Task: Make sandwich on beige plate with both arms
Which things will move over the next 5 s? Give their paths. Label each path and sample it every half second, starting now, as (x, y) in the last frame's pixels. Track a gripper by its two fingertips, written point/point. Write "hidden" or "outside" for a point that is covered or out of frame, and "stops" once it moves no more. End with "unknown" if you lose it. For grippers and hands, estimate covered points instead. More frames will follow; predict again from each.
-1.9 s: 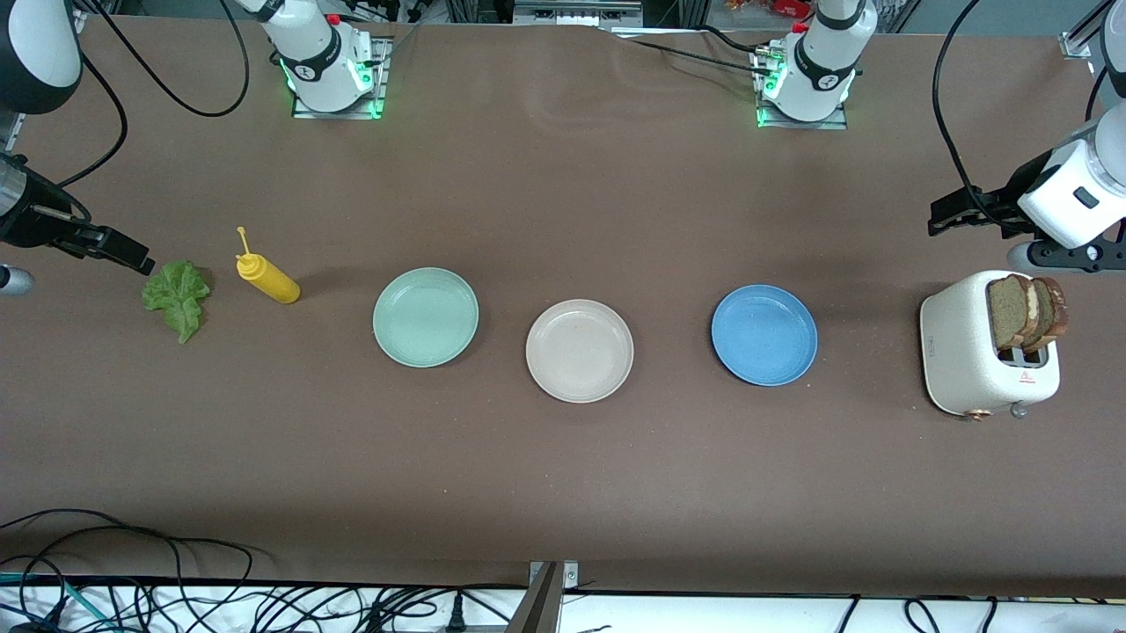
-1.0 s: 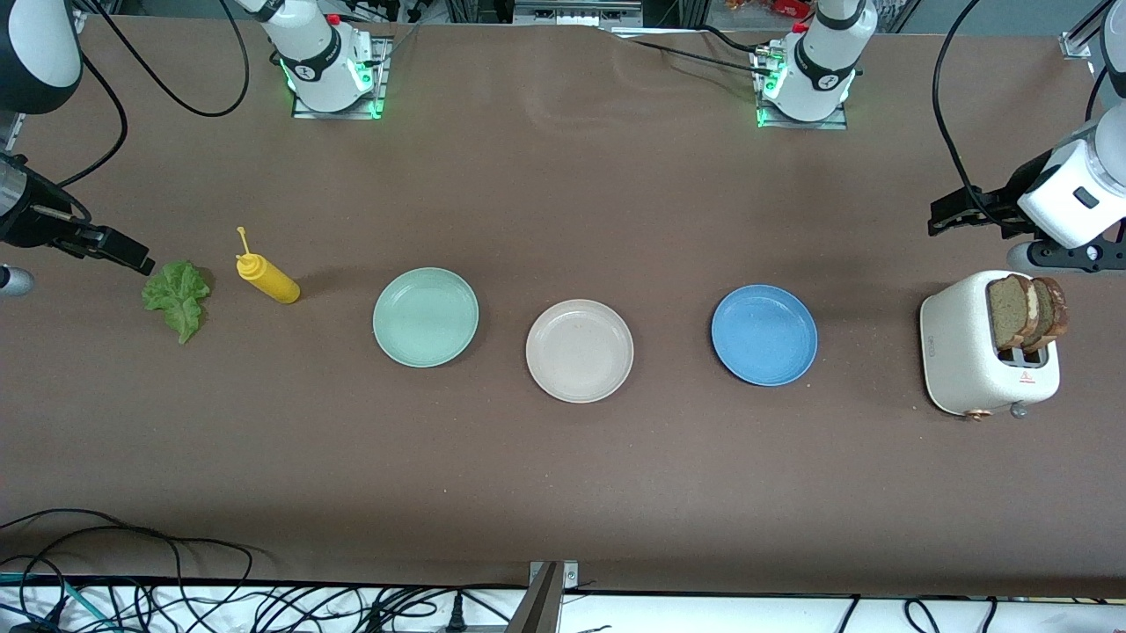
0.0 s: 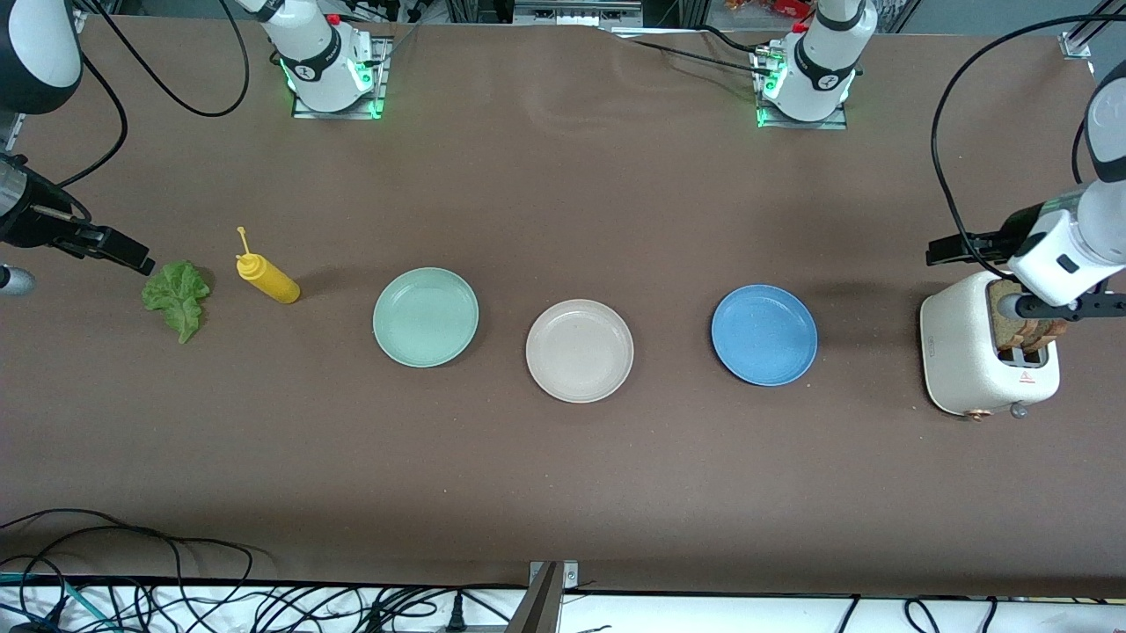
light bread slice: (1012, 311) (1012, 311) (1012, 311) (1012, 311) (1012, 311) (1012, 311) (1031, 309) (964, 304) (822, 302) (713, 310) (605, 318)
robot's left gripper: (930, 258)/(992, 257) (976, 273)/(1040, 277) (977, 299)/(1039, 303) (990, 312)/(1050, 316) (981, 317)/(1036, 320) (1003, 315)/(1015, 316) (1044, 315)/(1054, 315) (987, 300)/(993, 302) (817, 293)/(822, 294) (672, 304)/(676, 304) (606, 326)/(609, 326)
robot's right gripper: (86, 253)/(147, 268) (86, 253)/(146, 268) (86, 253)/(146, 268) (86, 253)/(146, 268) (86, 253)/(146, 268) (86, 253)/(146, 268) (78, 252)/(138, 268) (62, 249)/(120, 268) (54, 250)/(109, 272) (48, 250)/(101, 273) (62, 263)/(110, 286)

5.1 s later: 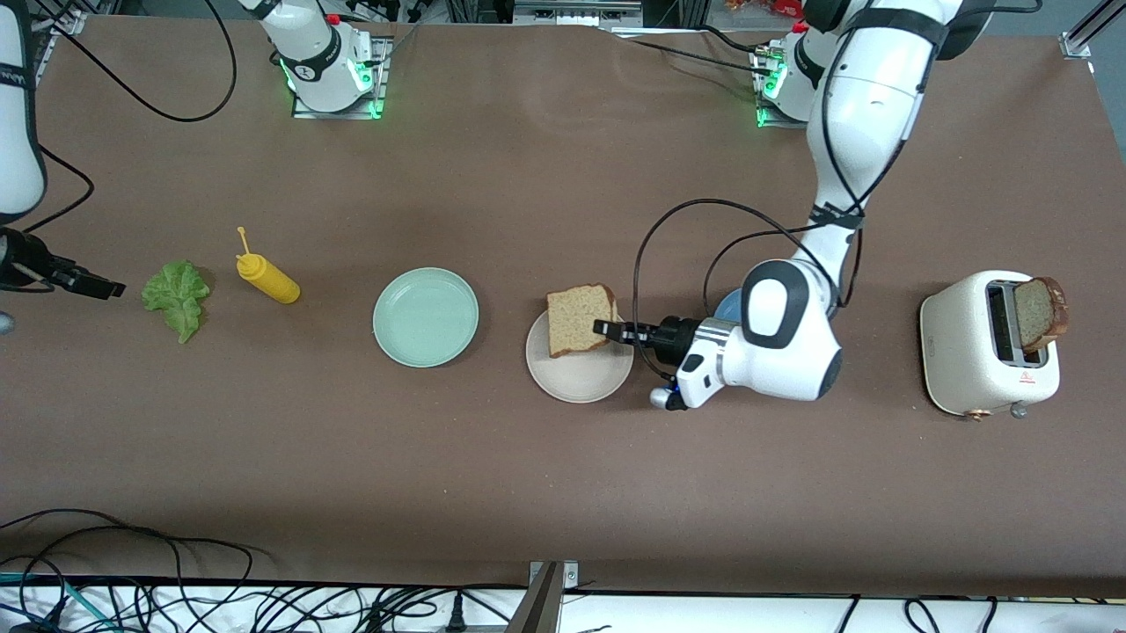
green lettuce leaf: (178, 299) (178, 299) (178, 299) (178, 299) (176, 293) (158, 286) (147, 278) (256, 308) (395, 344) (476, 352) (557, 360)
light bread slice: (581, 320) (572, 331) (581, 341) stops
robot's left gripper: (595, 324)/(598, 325) (583, 333)/(586, 334) (588, 346)/(608, 347) (663, 352)/(701, 357) (809, 330)/(860, 339) (898, 317)/(955, 323) (969, 304)/(1034, 306) (1004, 298)/(1070, 298) stops
robot's right gripper: (72, 267)/(118, 289) (117, 279)/(159, 298) (144, 281)/(184, 298) (153, 283)/(192, 300) (173, 289)/(187, 295) (161, 290)/(165, 291) (126, 267)/(129, 269) (243, 298)/(245, 301) (422, 346)/(423, 350) (530, 368)/(530, 372) (570, 368)/(570, 372)

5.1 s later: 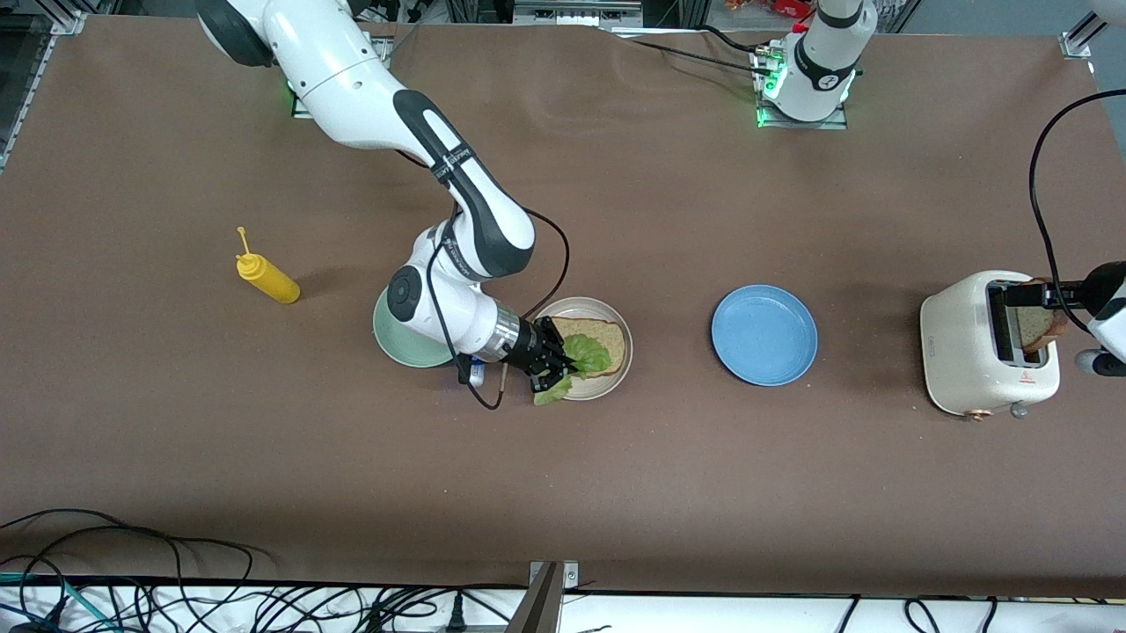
robot's right gripper: (572, 365)/(572, 369) (572, 355)/(572, 365) (565, 333)/(566, 376) (484, 300)/(497, 351) (309, 253)/(346, 296) (170, 246)/(214, 255) (133, 276)/(162, 248) (158, 298)/(172, 251) (211, 305)/(221, 259) (222, 304)/(233, 259) (250, 316)/(262, 272)

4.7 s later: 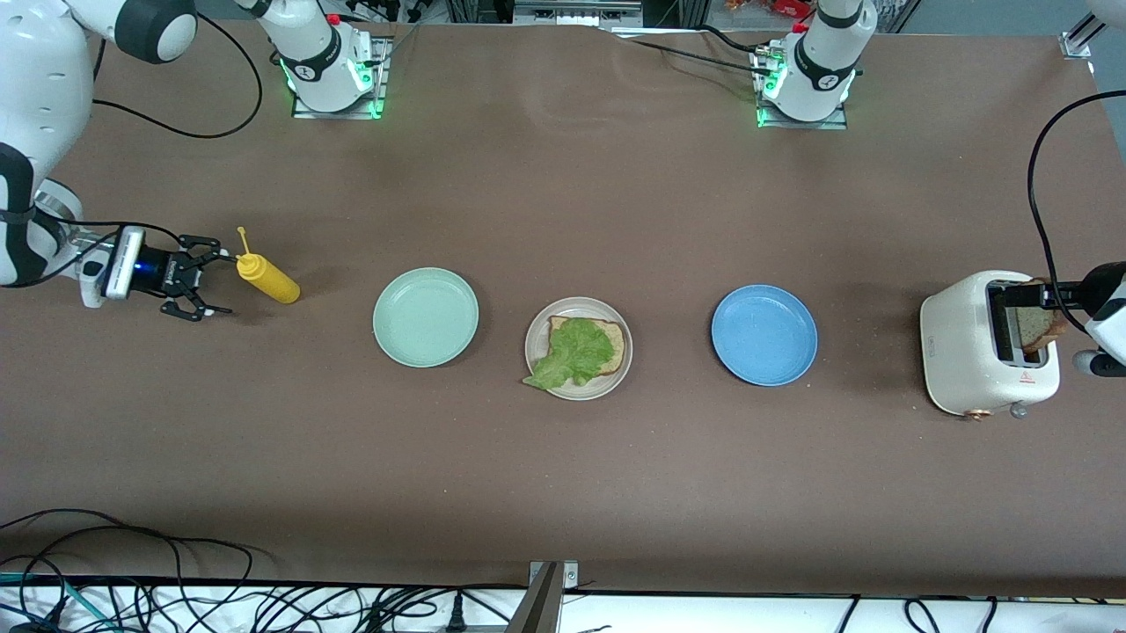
yellow mustard bottle: (267, 276) (267, 276) (267, 276) (267, 280) (266, 286) (263, 300) (257, 343) (281, 395) (357, 398) (440, 381) (481, 367)
robot's right gripper: (232, 309)/(243, 264) (256, 317)/(267, 273) (262, 310)/(272, 266) (268, 308)/(279, 265) (280, 314)/(291, 275) (282, 316)/(289, 296) (266, 361)/(275, 341) (273, 410)/(287, 389) (334, 419)/(350, 399) (403, 384)/(418, 367) (440, 366)/(452, 351)

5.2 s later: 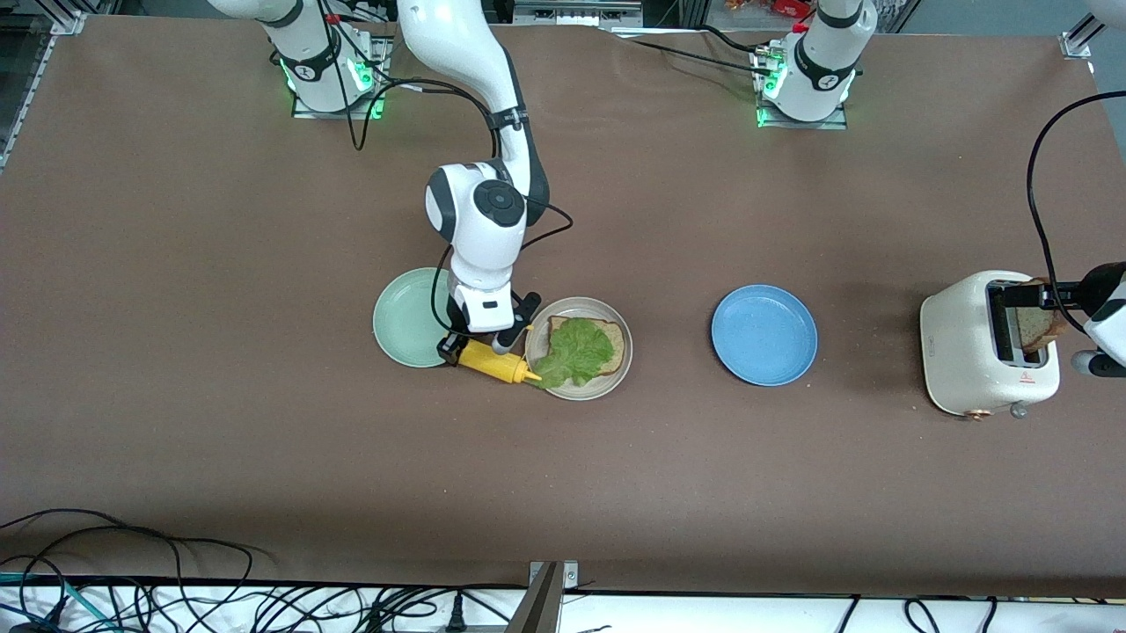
yellow mustard bottle: (493, 362) (483, 366) (410, 358) (292, 330) (248, 320) (244, 318) (245, 316) (255, 298) (270, 284) stops
robot's left gripper: (1004, 297)/(1070, 297) (1004, 297)/(1070, 297) (1004, 297)/(1069, 297) (1003, 297)/(1069, 297) (1003, 297)/(1069, 297) (1003, 297)/(1069, 297) (1013, 295)/(1081, 294) (1053, 299)/(1121, 298) (1042, 308)/(1108, 309) (1029, 311)/(1076, 309) (1038, 310)/(1047, 310)
robot's right gripper: (450, 363)/(462, 349) (448, 368)/(459, 354) (363, 366)/(376, 347) (252, 341)/(266, 320) (227, 337)/(241, 316) (227, 337)/(241, 316) (246, 343)/(257, 323) (265, 321)/(274, 302) (285, 304)/(292, 286) (286, 309)/(297, 283) (255, 316)/(273, 275)

